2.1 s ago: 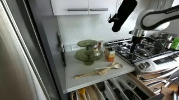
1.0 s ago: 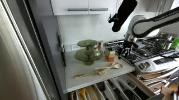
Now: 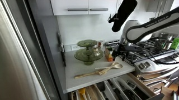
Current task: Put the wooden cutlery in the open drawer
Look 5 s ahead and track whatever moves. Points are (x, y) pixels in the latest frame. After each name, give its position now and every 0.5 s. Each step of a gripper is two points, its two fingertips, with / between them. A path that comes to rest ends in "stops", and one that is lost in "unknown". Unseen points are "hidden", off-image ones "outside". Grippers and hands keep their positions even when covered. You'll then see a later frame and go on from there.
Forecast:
pale thin-handled wooden spoon: (110, 67) (110, 67) (110, 67) (110, 67) (110, 67) (109, 66) (108, 66) (108, 66) (110, 64) (115, 68) (120, 74)
brown wooden spoon: (90, 74) (90, 74) (90, 74) (90, 74) (90, 74) (90, 74) (90, 74) (93, 76) stops
gripper: (122, 61)/(114, 61) (119, 63)/(110, 62) (119, 64)/(109, 62) (116, 67)/(107, 64) (110, 67)/(105, 64) (111, 68)/(105, 63) (110, 66)/(108, 65) (110, 65)/(109, 64) (111, 63)/(110, 62) (117, 65)/(116, 64) (121, 72)/(119, 72)

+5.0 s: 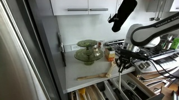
pale thin-handled wooden spoon: (120, 74) (125, 82) (130, 89) (127, 95) (118, 95) (110, 94) (107, 92) (105, 92) stops
gripper: (121, 72)/(119, 72) (125, 79)/(123, 79) (129, 86)/(127, 86) (133, 98)/(132, 99) (125, 98)/(124, 99) (115, 96)/(113, 97) (109, 93)/(107, 94) (105, 91)/(104, 91) (107, 90)/(104, 91) (111, 87)/(103, 89) (119, 77)/(109, 77)

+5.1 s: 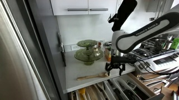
slotted wooden fork: (111, 68) (111, 68) (111, 68) (111, 68) (113, 69) (116, 70) (126, 78) (127, 87) (123, 92) (118, 94) (108, 94)
gripper: (120, 75)/(109, 76) (120, 70)/(110, 69) (117, 70)/(108, 68) (115, 71)/(108, 70) (113, 70)/(111, 70) (117, 70)/(114, 70) (128, 77)/(125, 78) (130, 88)/(128, 90) (126, 92)/(124, 94) (123, 96)/(121, 98) (113, 97)/(111, 98)

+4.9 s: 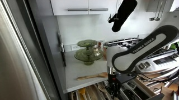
slotted wooden fork: (110, 94) (105, 93) (103, 92) (102, 92) stops
brown wooden spoon: (94, 76) (94, 76) (94, 76) (94, 76) (94, 76) (94, 76) (94, 76) (94, 76) (94, 76) (99, 80) (105, 83)
gripper: (116, 97)/(113, 98) (108, 94)/(106, 95) (108, 92)/(105, 93) (110, 85)/(102, 88) (109, 80)/(98, 81) (103, 78)/(92, 75) (99, 78)/(90, 74) (97, 79)/(90, 75) (96, 78)/(91, 74) (95, 77)/(93, 76) (103, 80)/(100, 79)

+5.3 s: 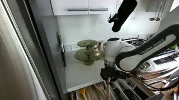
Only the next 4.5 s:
brown wooden spoon: (109, 86) (113, 89) (117, 93) (114, 95) (108, 94) (104, 93) (101, 92) stops
gripper: (110, 84)/(107, 83) (118, 89)/(116, 90) (124, 94)/(122, 96) (118, 95)/(116, 97) (110, 94)/(108, 95) (106, 92)/(103, 93) (103, 90)/(100, 91) (107, 88)/(99, 90) (113, 82)/(104, 86) (117, 78)/(108, 81)

